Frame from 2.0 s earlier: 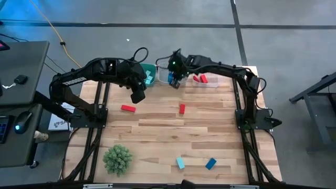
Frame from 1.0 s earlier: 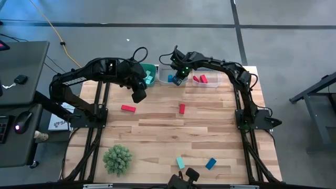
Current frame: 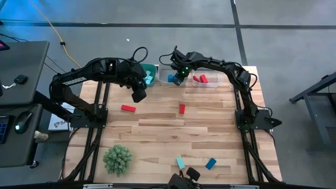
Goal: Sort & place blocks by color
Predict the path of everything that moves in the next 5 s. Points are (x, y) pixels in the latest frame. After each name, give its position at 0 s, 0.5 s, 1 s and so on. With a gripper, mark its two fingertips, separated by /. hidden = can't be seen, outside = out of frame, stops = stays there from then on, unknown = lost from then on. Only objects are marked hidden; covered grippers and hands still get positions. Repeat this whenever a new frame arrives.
robot's left gripper: (145, 83)/(146, 87) (141, 76)/(144, 84) (136, 80)/(138, 87) (129, 94)/(131, 100) (125, 101)/(126, 107) (125, 103)/(125, 110) (126, 103)/(126, 109) (125, 103)/(124, 109) (125, 104)/(124, 110) (126, 105)/(126, 109) (126, 107)/(126, 107)
robot's right gripper: (178, 79)/(180, 77) (176, 70)/(178, 68) (177, 63)/(179, 60) stops

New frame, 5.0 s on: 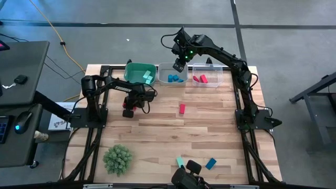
long red block: (130, 107) (133, 106) (140, 101) (151, 94) (153, 95) (153, 94) (155, 92) (156, 90) (155, 91) (154, 93) (153, 94)
robot's left gripper: (126, 107)/(126, 107) (129, 109)/(129, 109) (138, 104)/(138, 104) (149, 99)/(149, 99) (153, 98)/(153, 98) (153, 98)/(153, 98) (156, 97)/(156, 97) (156, 94)/(156, 94) (154, 95)/(154, 95) (153, 97)/(153, 97) (152, 97)/(152, 97)
robot's right gripper: (177, 65)/(179, 62) (176, 67)/(178, 64) (173, 70)/(175, 67) (173, 84)/(175, 82) (179, 97)/(181, 94) (185, 95)/(186, 90) (204, 95)/(206, 91) (202, 99)/(204, 96) (189, 98)/(191, 95) (176, 95)/(179, 92) (167, 93)/(170, 93)

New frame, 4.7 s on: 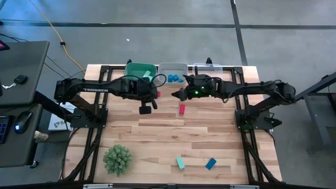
long red block: (153, 94) (153, 95) (153, 95) (154, 96) (154, 97) hidden hidden hidden (176, 96) (178, 96) (179, 95)
robot's left gripper: (152, 97)/(152, 97) (153, 98)/(153, 98) (152, 98)/(152, 98) (152, 98)/(152, 98) (153, 97)/(153, 97) (152, 95)/(152, 95) (152, 94)/(152, 94) (151, 91)/(151, 91) (150, 86)/(150, 89) stops
robot's right gripper: (172, 94)/(175, 93) (163, 92)/(166, 92) (160, 94)/(164, 94) (157, 95)/(161, 95) (156, 96)/(160, 97) (151, 99)/(155, 100) (153, 98)/(157, 98) (161, 100)/(165, 99) (170, 99)/(175, 97) (175, 94)/(179, 91) (181, 96)/(182, 90)

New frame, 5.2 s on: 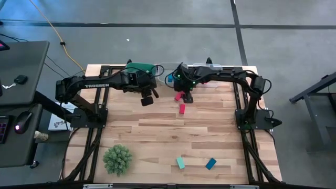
long red block: (180, 95) (180, 98) (182, 101) (182, 101) (184, 98) (187, 94) (196, 84) (204, 76) (208, 72) (209, 72) (211, 77)
robot's left gripper: (150, 87)/(151, 91) (150, 87)/(151, 91) (150, 87)/(151, 91) (150, 87)/(151, 91) (150, 87)/(151, 91) (150, 87)/(151, 91) (150, 87)/(151, 91) (151, 86)/(153, 90) (158, 83)/(159, 86) stops
robot's right gripper: (181, 98)/(179, 91) (180, 101)/(177, 94) (180, 101)/(177, 95) (180, 101)/(179, 98) (179, 99)/(179, 96) (180, 94)/(181, 91) (190, 78)/(192, 76) (204, 67)/(207, 65) (207, 60)/(210, 59) (205, 69)/(208, 68) (206, 75)/(209, 73)

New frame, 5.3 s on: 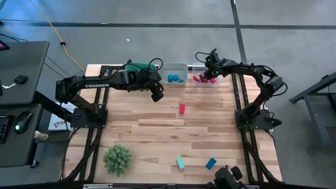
robot's left gripper: (160, 82)/(161, 85) (160, 82)/(161, 85) (160, 82)/(161, 85) (159, 82)/(161, 85) (160, 84)/(163, 89) (163, 91)/(164, 97) (167, 103)/(167, 109) (165, 116)/(166, 122) (163, 128)/(163, 135) (157, 132)/(158, 139) (149, 128)/(149, 135)
robot's right gripper: (207, 76)/(209, 74) (207, 78)/(210, 77) (206, 78)/(211, 76) (208, 75)/(212, 73) (209, 79)/(214, 77) (204, 81)/(210, 80) (199, 88)/(204, 86) (195, 105)/(200, 103) (195, 119)/(199, 115) (183, 124)/(186, 119) (173, 120)/(175, 114)

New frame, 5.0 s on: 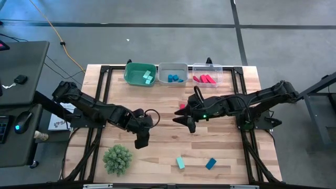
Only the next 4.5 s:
robot's left gripper: (149, 128)/(149, 135) (145, 118)/(145, 125) (145, 113)/(146, 120) (145, 110)/(146, 117) (141, 106)/(142, 112) stops
robot's right gripper: (173, 120)/(175, 114) (172, 123)/(173, 119) (174, 124)/(174, 120) (169, 130)/(173, 125) (169, 148)/(175, 145) (175, 158)/(182, 155) (178, 164)/(185, 161) (177, 166)/(184, 164) (179, 167)/(186, 164) (181, 167)/(185, 166)

